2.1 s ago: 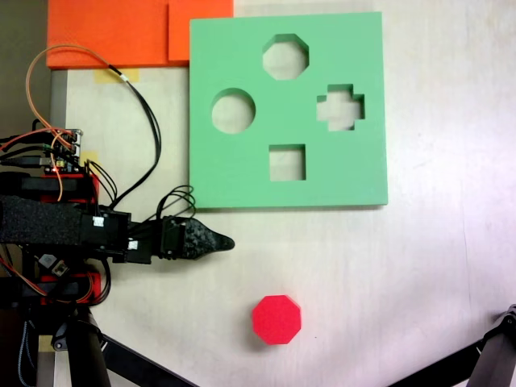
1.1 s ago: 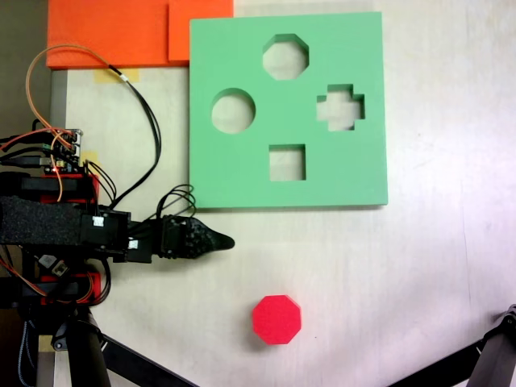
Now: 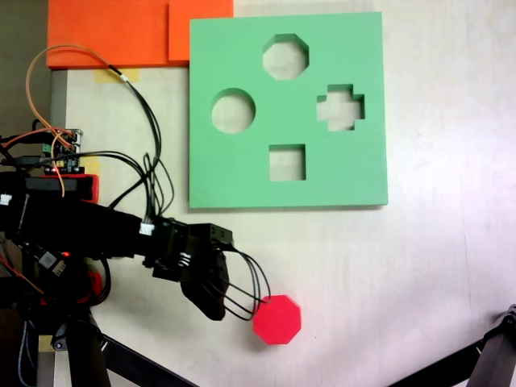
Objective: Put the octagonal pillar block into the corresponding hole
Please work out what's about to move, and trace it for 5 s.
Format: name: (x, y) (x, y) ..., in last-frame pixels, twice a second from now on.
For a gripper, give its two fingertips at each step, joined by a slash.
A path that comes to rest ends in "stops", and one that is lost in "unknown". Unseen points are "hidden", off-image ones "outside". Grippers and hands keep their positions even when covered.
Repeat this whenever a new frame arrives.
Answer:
red octagonal block: (277, 319) (277, 319) (277, 319) (277, 318) (276, 317) (264, 303) (264, 239) (277, 149) (285, 81) (283, 60) (283, 60)
black robot gripper: (223, 268)/(219, 318) (259, 285)/(254, 345) (274, 295)/(270, 362) (277, 297)/(274, 352) (277, 296)/(274, 342) (265, 281)/(261, 327) (263, 217)/(257, 263) (271, 127)/(265, 173) (279, 60)/(274, 107) (277, 37)/(274, 81) (277, 37)/(274, 81)

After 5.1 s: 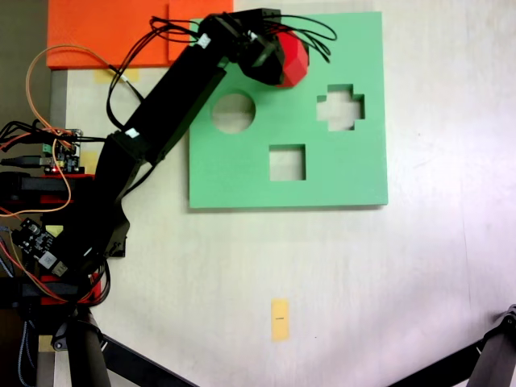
red octagonal block: (283, 60) (282, 55) (285, 50) (288, 46) (287, 46) (284, 48) stops
black robot gripper: (277, 37)/(274, 81) (277, 33)/(274, 78) (279, 29)/(277, 74) (283, 26)/(281, 71) (282, 26)/(281, 71) (278, 27)/(276, 73) (276, 29)/(278, 74) (276, 30)/(281, 76) (279, 34)/(285, 88) (271, 34)/(281, 92) (251, 91)/(267, 152)

